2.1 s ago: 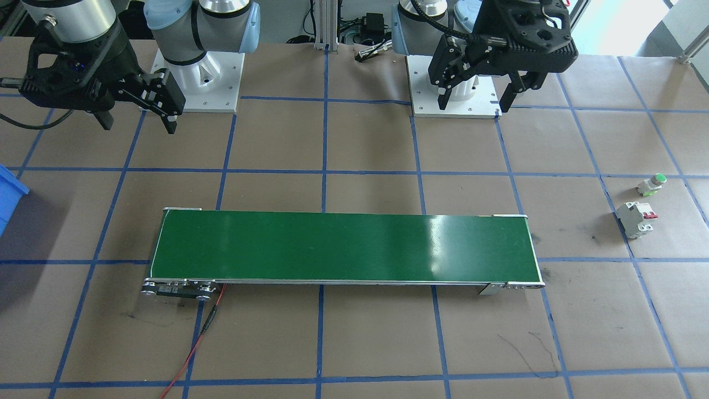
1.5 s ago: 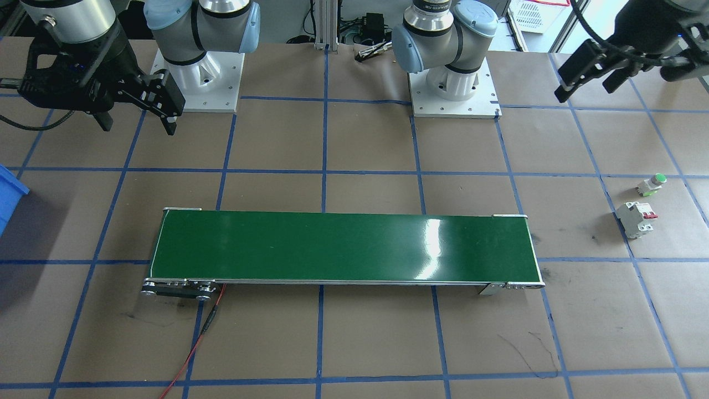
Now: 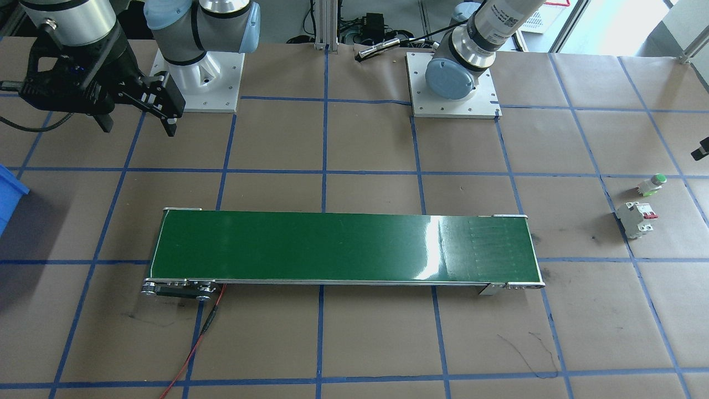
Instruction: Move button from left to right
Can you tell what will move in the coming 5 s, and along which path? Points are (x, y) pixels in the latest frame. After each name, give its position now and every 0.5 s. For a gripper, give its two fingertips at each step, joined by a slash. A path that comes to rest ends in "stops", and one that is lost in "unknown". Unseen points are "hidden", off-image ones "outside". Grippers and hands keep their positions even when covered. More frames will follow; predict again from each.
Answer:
right gripper: (695, 157)/(708, 153) (677, 164)/(691, 160) (659, 171)/(674, 167) (647, 176)/(662, 173) (645, 178)/(662, 176) (644, 181)/(662, 178) (646, 181)/(662, 178) (649, 179)/(663, 176) (652, 178)/(663, 175) (648, 177)/(661, 177) (642, 177)/(657, 180)

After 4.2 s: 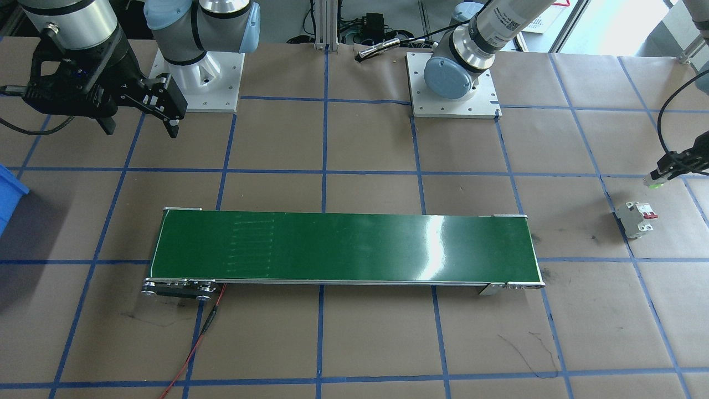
green-capped push button: (656, 178) (651, 180) (646, 181) (628, 186) (582, 200) (539, 214) (528, 223) (517, 232) (509, 237) (506, 238) (503, 238)
right gripper: (652, 177)/(664, 174) (646, 177)/(659, 178) (640, 177)/(655, 181) (622, 182)/(638, 189) (577, 196)/(590, 204) (535, 209)/(547, 219) (525, 218)/(534, 229) (514, 226)/(521, 238) (508, 230)/(513, 244) stops

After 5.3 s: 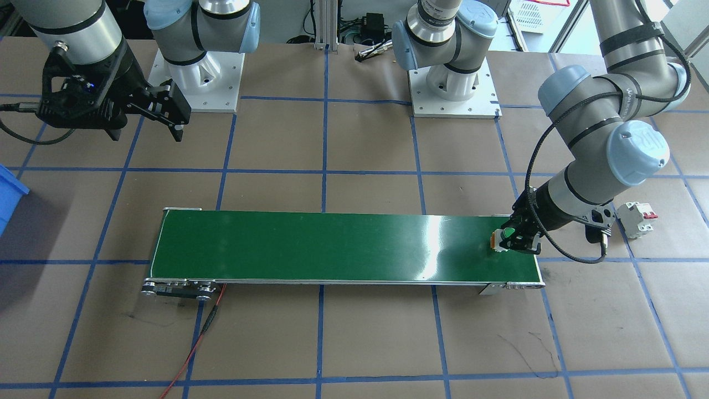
green-capped push button: (502, 238) (476, 238) (448, 238) (417, 238) (385, 237) (355, 237) (325, 236) (294, 237) (262, 237) (209, 234) (127, 228)
left gripper: (115, 140)/(178, 141) (116, 140)/(178, 142) (124, 152)/(183, 152) (144, 181)/(198, 180) (172, 214)/(220, 211) (181, 213)/(229, 213) (191, 214)/(237, 216) (204, 226)/(247, 227) (218, 238)/(257, 237) (192, 241)/(226, 238) (117, 232)/(143, 229)
right gripper: (503, 229)/(506, 246) (507, 220)/(506, 251) (514, 221)/(509, 249) (509, 218)/(501, 233) (480, 187)/(484, 195) (467, 156)/(501, 154) (455, 130)/(516, 120) (453, 135)/(517, 128) (451, 139)/(517, 136) stops

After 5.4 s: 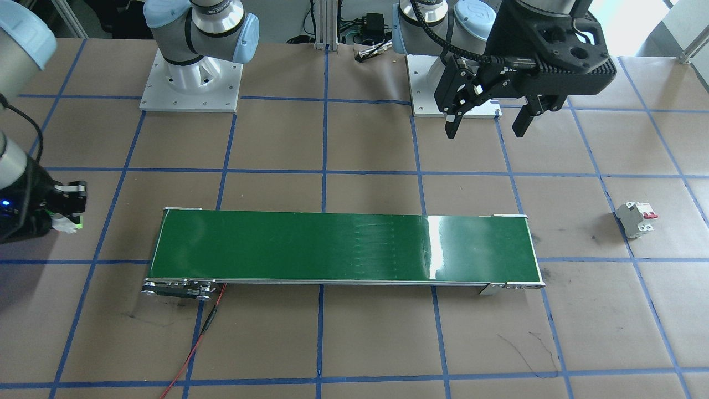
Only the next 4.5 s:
left gripper: (60, 225)/(80, 222) outside outside outside outside outside outside (124, 147)/(171, 146) (137, 145)/(183, 146) (158, 142)/(201, 145)

